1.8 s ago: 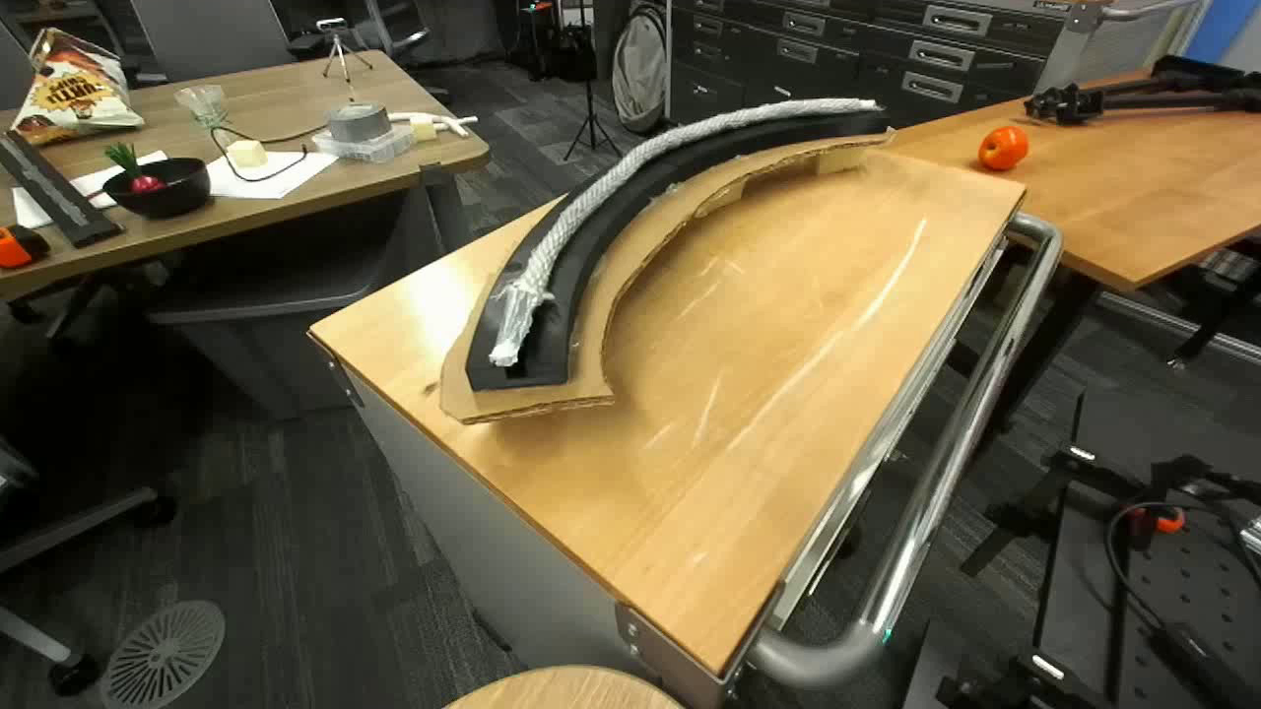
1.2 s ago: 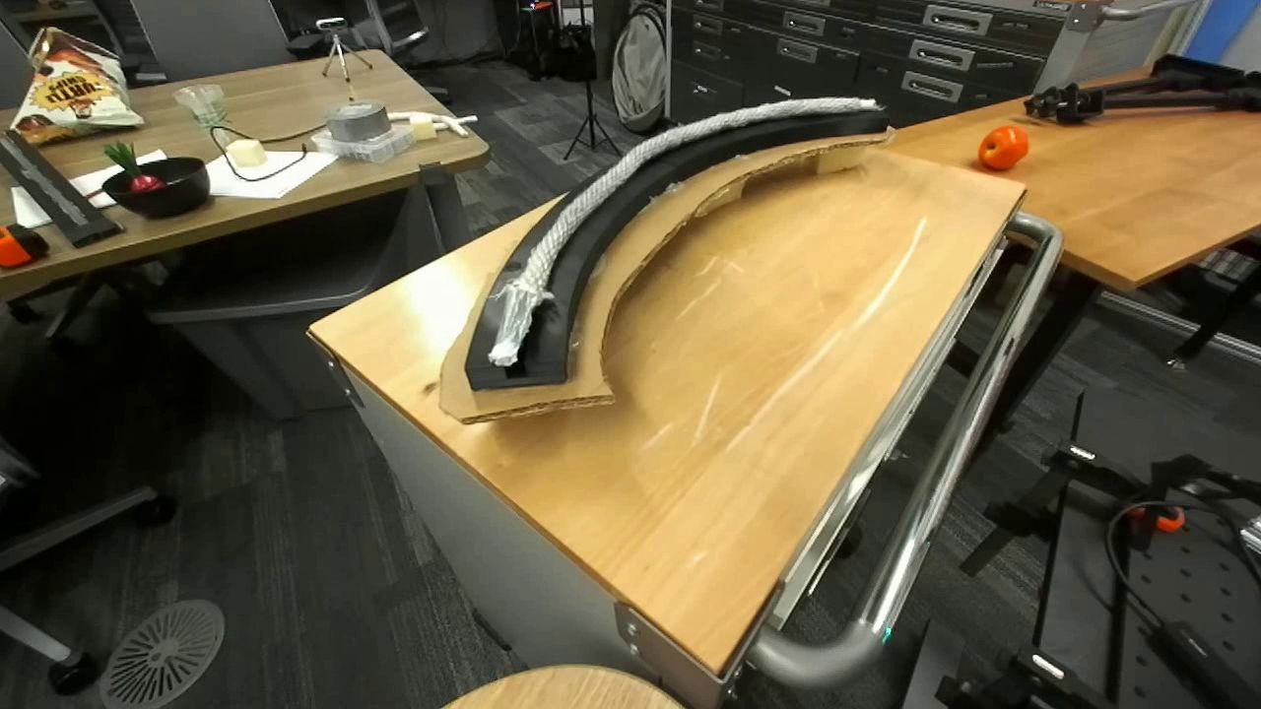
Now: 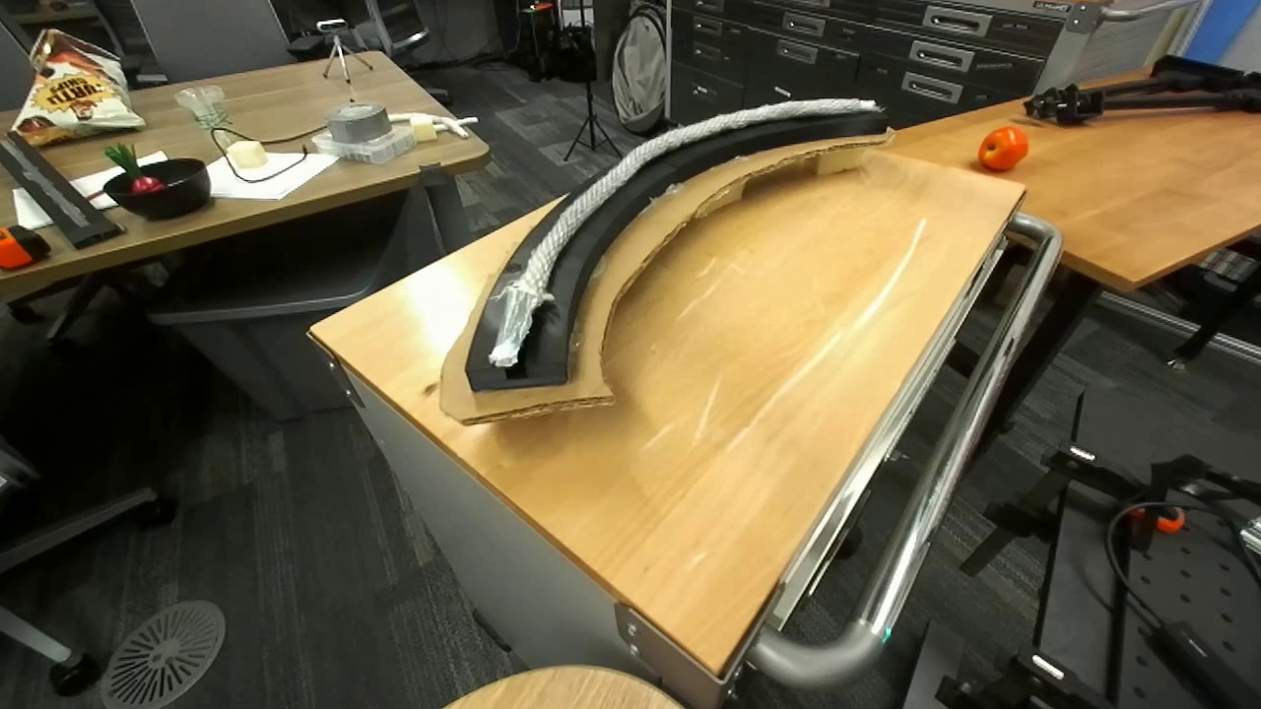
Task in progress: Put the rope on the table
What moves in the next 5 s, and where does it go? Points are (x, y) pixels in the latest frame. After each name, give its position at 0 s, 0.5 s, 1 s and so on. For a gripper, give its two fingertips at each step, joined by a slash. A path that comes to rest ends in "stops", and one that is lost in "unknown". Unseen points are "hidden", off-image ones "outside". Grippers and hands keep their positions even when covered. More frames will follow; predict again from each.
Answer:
gripper: outside outside outside outside outside outside/(849, 19) (623, 122)/(725, 150) (511, 137)/(616, 172) (517, 186)/(593, 239) (495, 258)/(568, 295) (508, 288)/(531, 297)

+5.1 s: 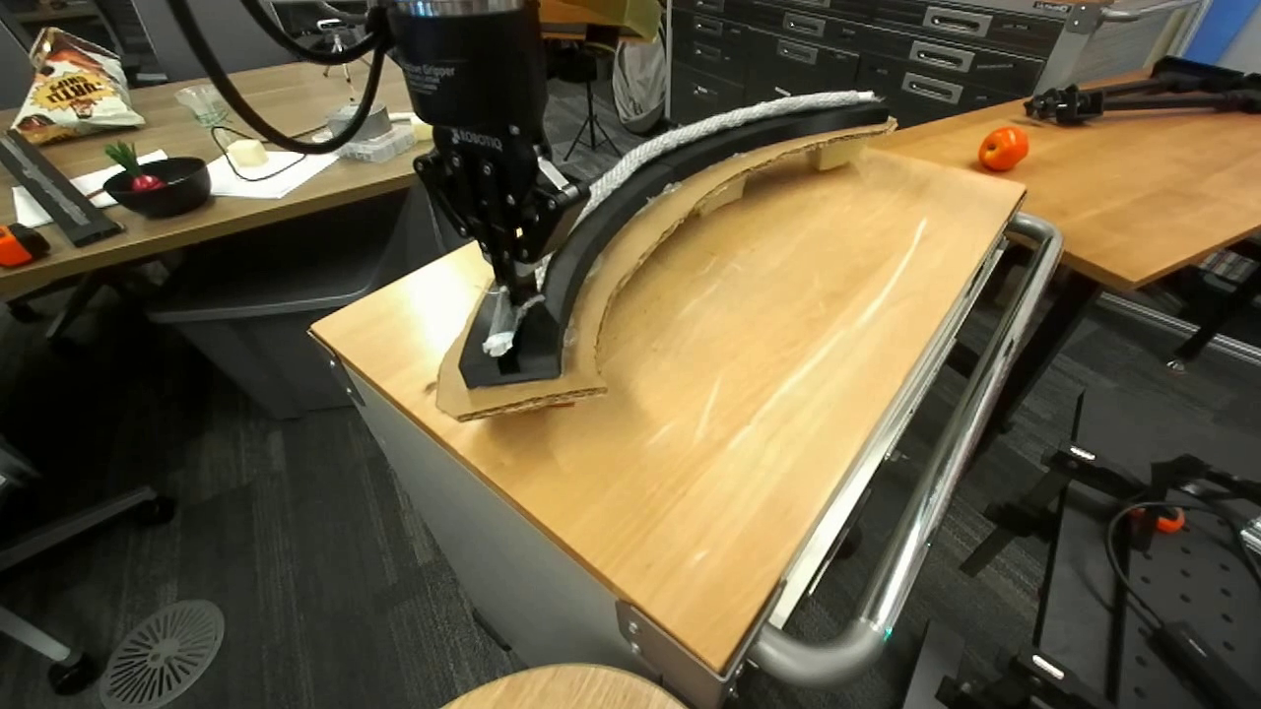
white braided rope: (617, 171) (622, 170) (651, 190) (682, 211) (676, 242) stops
gripper: (515, 296)/(525, 300) (523, 287)/(529, 289) (568, 211)/(575, 214) (687, 335)/(693, 338) (673, 361)/(694, 374) (725, 222)/(821, 255) (728, 158)/(852, 193) (675, 125)/(785, 164) (664, 118)/(770, 158) (709, 65)/(789, 108) (710, 79)/(783, 122)

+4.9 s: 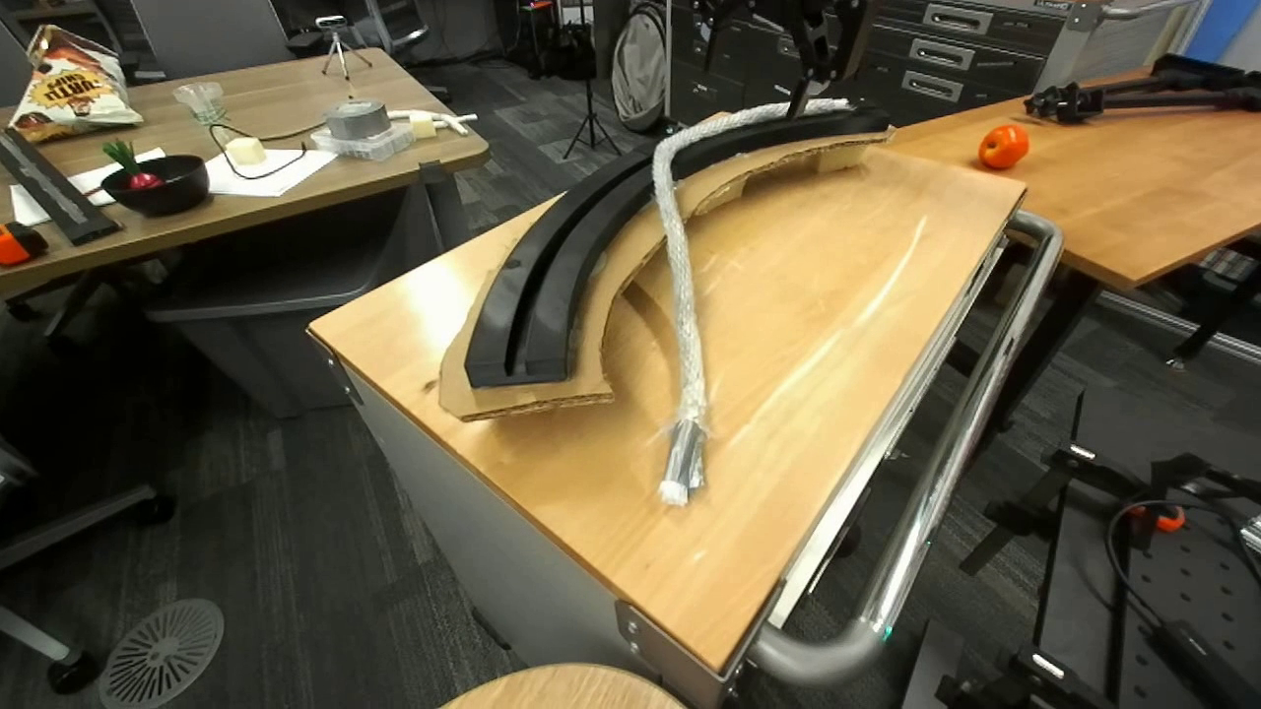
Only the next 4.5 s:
white braided rope: (678, 244) (678, 244) (678, 244) (678, 244) (673, 243) (670, 242) (683, 249) (702, 264) (707, 296) (711, 321)
gripper: (713, 79)/(789, 120) (699, 89)/(762, 136) (675, 84)/(731, 127) (660, 105)/(713, 139) (670, 144)/(700, 161) (679, 152)/(685, 155) (692, 143)/(698, 146) (778, 152)/(784, 154) (795, 209)/(802, 210) (774, 225)/(786, 227)

